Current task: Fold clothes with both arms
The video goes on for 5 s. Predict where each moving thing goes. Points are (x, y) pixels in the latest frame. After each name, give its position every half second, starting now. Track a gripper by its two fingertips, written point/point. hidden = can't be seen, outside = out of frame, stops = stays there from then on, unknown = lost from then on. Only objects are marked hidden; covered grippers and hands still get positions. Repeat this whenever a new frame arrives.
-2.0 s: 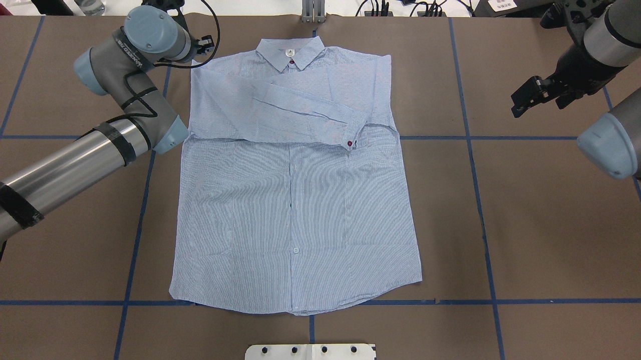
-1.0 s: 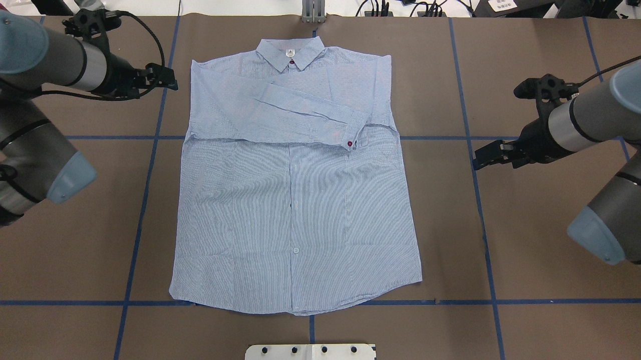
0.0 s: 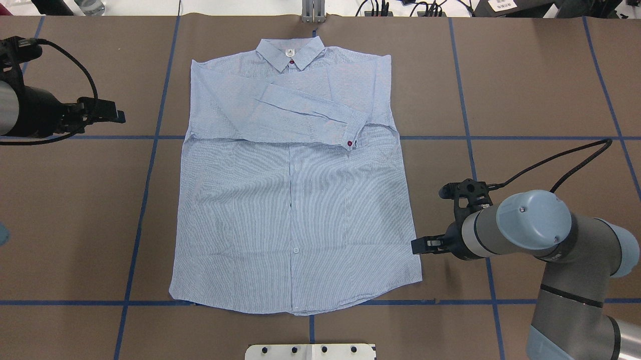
robot's left gripper: (85, 127)/(123, 118) (85, 126)/(123, 117) (84, 126)/(122, 117) (83, 127)/(122, 117) (84, 127)/(122, 117) (84, 127)/(122, 118) (83, 128)/(122, 118) (84, 129)/(122, 119) (125, 184)/(162, 171) (178, 278)/(215, 260) (175, 299)/(211, 280)
robot's right gripper: (418, 249)/(455, 246) (408, 267)/(445, 263) (399, 275)/(434, 270) (399, 274)/(431, 270) (402, 275)/(430, 272) (406, 277)/(425, 275) (415, 276)/(415, 276) (413, 273)/(414, 273) (406, 265)/(406, 265) (402, 255)/(403, 255) (401, 253)/(402, 253)

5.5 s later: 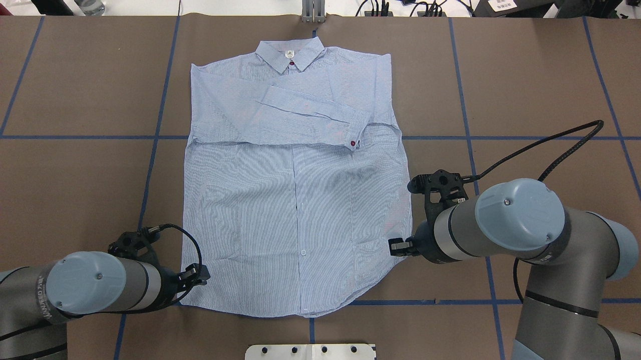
light blue striped shirt: (293, 181) (293, 181) (293, 181) (293, 181) (294, 181) (294, 180) (296, 191) (303, 202) (305, 205) (304, 199) (303, 191)
robot's left gripper: (170, 298)/(204, 280) (170, 296)/(197, 283) (174, 295)/(194, 285) (177, 294)/(191, 287) (182, 292)/(188, 289) (183, 289)/(183, 289) (180, 293)/(180, 293) (179, 297)/(179, 297) (178, 298)/(179, 298) (175, 281)/(175, 281) (175, 273)/(176, 273)
robot's right gripper: (402, 251)/(403, 251) (403, 249)/(404, 249) (404, 248)/(404, 248) (404, 247)/(405, 247) (405, 246)/(406, 246) (412, 246)/(413, 246) (416, 263)/(417, 263) (431, 278)/(432, 278) (435, 282)/(436, 282) (432, 261)/(433, 261) (429, 246)/(429, 246)

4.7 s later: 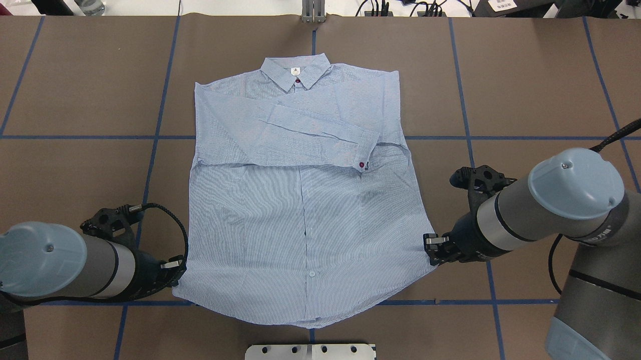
light blue striped shirt: (303, 196) (303, 189) (302, 186) (301, 184) (301, 181) (302, 176) (302, 167) (303, 151) (304, 141) (301, 134) (301, 132)
robot's left gripper: (175, 276)/(175, 276) (175, 273)/(175, 273) (172, 273)/(172, 273) (171, 273)/(172, 273) (171, 273)/(172, 273) (173, 272)/(174, 272) (175, 253)/(175, 253) (167, 207)/(168, 207) (172, 150)/(173, 150) (168, 113)/(168, 113) (176, 101)/(177, 101)
robot's right gripper: (430, 253)/(430, 253) (429, 244)/(430, 244) (431, 244)/(431, 244) (432, 244)/(433, 244) (434, 241)/(435, 241) (435, 237)/(436, 237) (430, 214)/(430, 215) (427, 175)/(428, 175) (426, 131)/(427, 131) (412, 96)/(412, 96) (398, 81)/(399, 81)

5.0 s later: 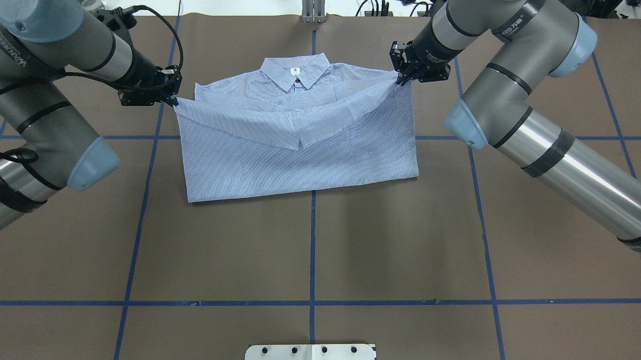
robot's left gripper: (175, 102)/(175, 102) (179, 92)/(179, 92) (180, 85)/(180, 85) (181, 83)/(181, 83) (181, 84)/(186, 81) (166, 89)/(194, 76) (164, 87)/(196, 72) (165, 86)/(197, 70) stops
robot's right gripper: (399, 82)/(400, 82) (397, 77)/(397, 77) (401, 69)/(402, 69) (397, 69)/(398, 70) (395, 74)/(396, 74) (392, 69)/(418, 81) (399, 107)/(431, 119) (392, 140)/(423, 149) (394, 151)/(419, 158) (399, 155)/(410, 158) (413, 164)/(413, 164)

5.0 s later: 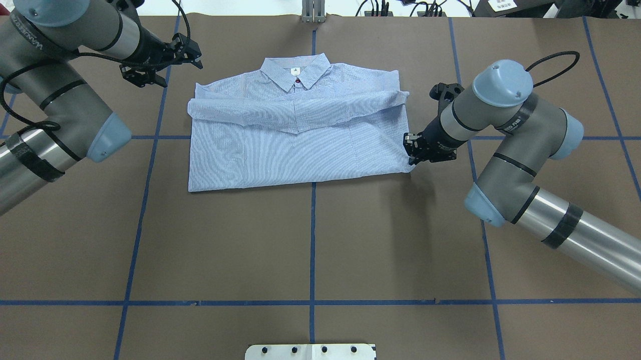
light blue striped shirt: (299, 126) (324, 148) (375, 211) (390, 244) (397, 258) stops
robot's left gripper: (167, 83)/(200, 66) (167, 82)/(201, 65) (168, 81)/(201, 64) (168, 86)/(202, 67) (193, 119)/(228, 103) (234, 186)/(268, 168) (252, 239)/(285, 220) (250, 248)/(283, 230) (249, 243)/(280, 226) stops
robot's right gripper: (412, 163)/(412, 163) (437, 203)/(438, 203) (472, 297)/(472, 297) outside (456, 298)/(484, 307) (445, 182)/(480, 200) (446, 154)/(479, 172) stops

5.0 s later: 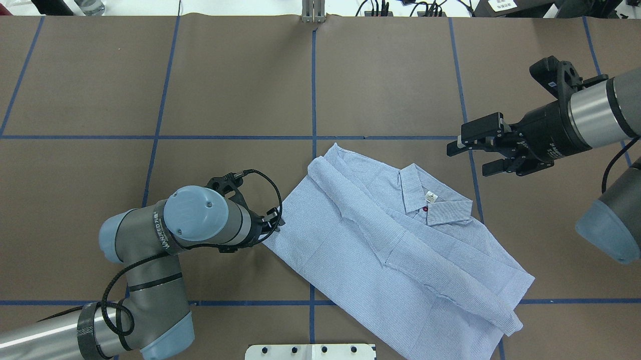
light blue striped shirt: (397, 258) (397, 258) (397, 258) (398, 258) (398, 257) (370, 238) (344, 218) (331, 195) (327, 188) (325, 184) (324, 182)
robot's left gripper: (252, 241)/(277, 228) (255, 241)/(279, 228) (255, 241)/(278, 228) (264, 237)/(275, 231) (267, 222)/(267, 222) (244, 175)/(244, 174) (243, 132)/(243, 132) (253, 94)/(253, 94) (263, 82)/(263, 82) (263, 78)/(264, 78) (265, 75)/(266, 75)
robot's right gripper: (448, 152)/(481, 170) (449, 152)/(482, 170) (449, 152)/(482, 170) (449, 152)/(482, 170) (450, 152)/(482, 171) (450, 148)/(483, 167) (452, 143)/(485, 162) stops

